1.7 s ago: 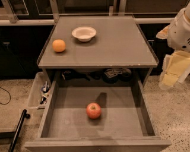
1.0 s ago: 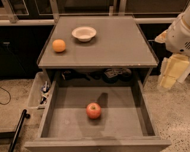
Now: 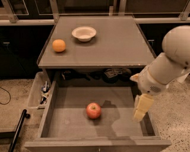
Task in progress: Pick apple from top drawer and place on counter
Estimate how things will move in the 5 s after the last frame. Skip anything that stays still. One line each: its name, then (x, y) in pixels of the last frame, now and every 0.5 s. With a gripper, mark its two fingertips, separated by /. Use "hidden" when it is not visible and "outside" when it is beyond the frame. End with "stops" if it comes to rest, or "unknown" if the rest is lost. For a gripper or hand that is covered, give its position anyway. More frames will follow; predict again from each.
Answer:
red apple: (94, 111) (94, 111) (94, 111) (94, 111) (94, 111) (94, 111) (94, 111) (94, 111) (94, 111) (95, 111) (100, 109)
robot gripper: (130, 78)/(136, 121) (124, 80)/(130, 122) (116, 82)/(120, 124) (108, 85)/(108, 125) (99, 88)/(96, 126) (97, 90)/(94, 128) (96, 93)/(94, 129) (95, 95)/(92, 127) (93, 99)/(91, 122) (93, 101)/(92, 118) (98, 99)/(96, 118)

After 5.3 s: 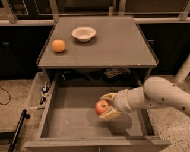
red apple: (103, 108) (113, 96) (123, 77) (129, 64) (130, 56) (128, 51) (126, 44) (123, 43) (119, 45) stops
robot gripper: (101, 98)/(99, 117) (110, 85)/(109, 106) (121, 66)/(120, 87) (126, 52)/(125, 73) (127, 45)/(126, 65) (126, 40)/(124, 60) (124, 34)/(122, 52) (121, 34)/(119, 50) (118, 37)/(115, 50) stops

